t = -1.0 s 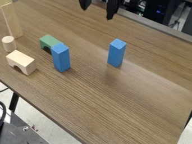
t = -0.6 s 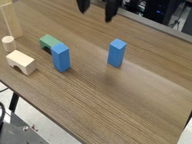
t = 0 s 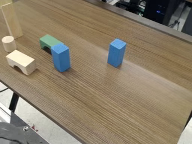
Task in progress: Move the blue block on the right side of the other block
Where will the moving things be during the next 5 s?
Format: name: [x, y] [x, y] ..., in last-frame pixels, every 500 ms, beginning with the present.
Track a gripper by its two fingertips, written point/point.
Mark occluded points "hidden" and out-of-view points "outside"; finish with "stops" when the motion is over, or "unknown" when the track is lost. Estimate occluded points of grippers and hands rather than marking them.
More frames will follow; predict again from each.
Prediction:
blue rectangular block: [61, 57] [61, 57] [61, 57] [61, 57] [61, 57] [61, 57] [61, 57] [61, 57] [62, 51] [65, 37] [86, 38]
black robot gripper: outside [41, 14]/[56, 24] [39, 26]/[52, 38] [38, 33]/[53, 46] [40, 38]/[57, 50] [45, 44]/[61, 54] [47, 47]/[63, 56] [53, 45]/[67, 55] [56, 39]/[68, 47] [59, 23]/[72, 32] [80, 25]/[94, 33]

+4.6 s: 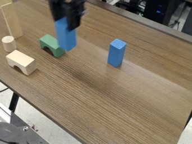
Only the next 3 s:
blue rectangular block: [66, 34] [91, 39] [117, 45] [126, 52] [129, 59] [134, 61] [136, 62]
black robot gripper: [59, 20]/[73, 29] [85, 27]/[99, 35] [110, 33]/[126, 41] [118, 41]/[135, 49] [121, 49]/[138, 57] [127, 52]/[143, 59] [130, 52]/[146, 60]

